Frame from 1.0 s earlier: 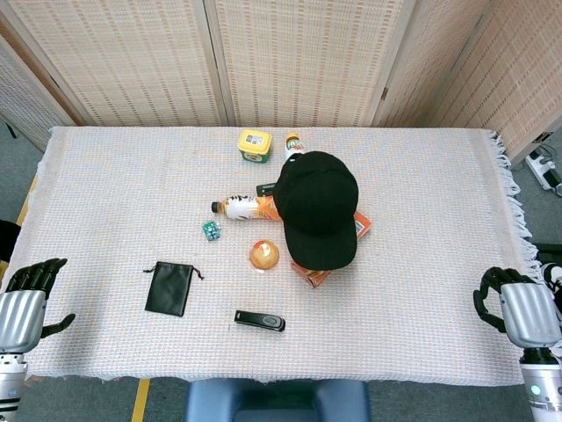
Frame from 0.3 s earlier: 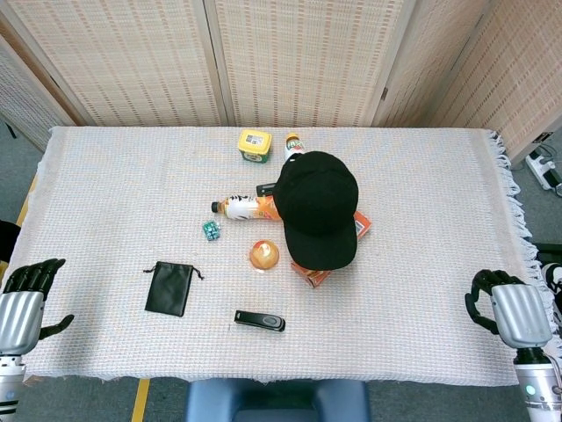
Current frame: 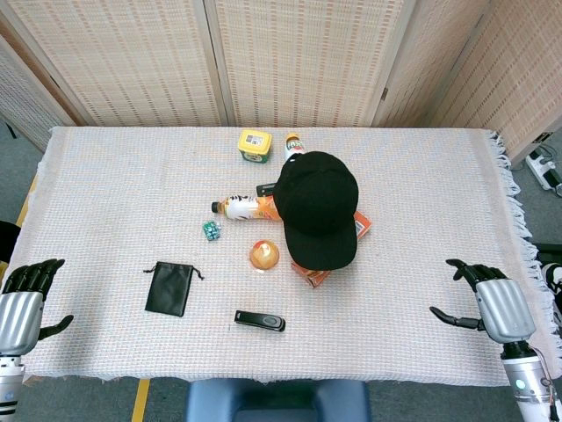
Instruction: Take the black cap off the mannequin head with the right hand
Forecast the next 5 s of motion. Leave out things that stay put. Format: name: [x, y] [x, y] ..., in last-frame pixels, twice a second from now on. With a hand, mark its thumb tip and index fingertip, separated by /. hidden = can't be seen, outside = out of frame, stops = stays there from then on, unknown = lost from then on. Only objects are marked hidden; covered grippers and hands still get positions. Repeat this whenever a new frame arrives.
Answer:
black cap: [318, 209] [318, 209] [318, 209] [317, 208] [314, 207] [320, 203] [318, 186] [342, 162] [372, 172] [394, 197] [392, 204]
left robot hand: [72, 316]/[63, 260] [71, 314]/[62, 258] [69, 312]/[60, 256] [69, 310]/[59, 254] [69, 309]/[58, 252] [70, 308]/[60, 251] [71, 307]/[61, 251] [76, 308]/[69, 251] [81, 309]/[76, 252] [87, 311]/[83, 254] [89, 311]/[86, 255]
right robot hand: [430, 309]/[446, 261] [390, 284]/[393, 244] [349, 271]/[354, 236] [339, 267]/[344, 236] [342, 261]/[342, 233] [350, 251]/[350, 227] [358, 221]/[360, 213] [380, 192]/[383, 180] [404, 194]/[408, 181] [419, 218]/[422, 203] [418, 229]/[421, 213]

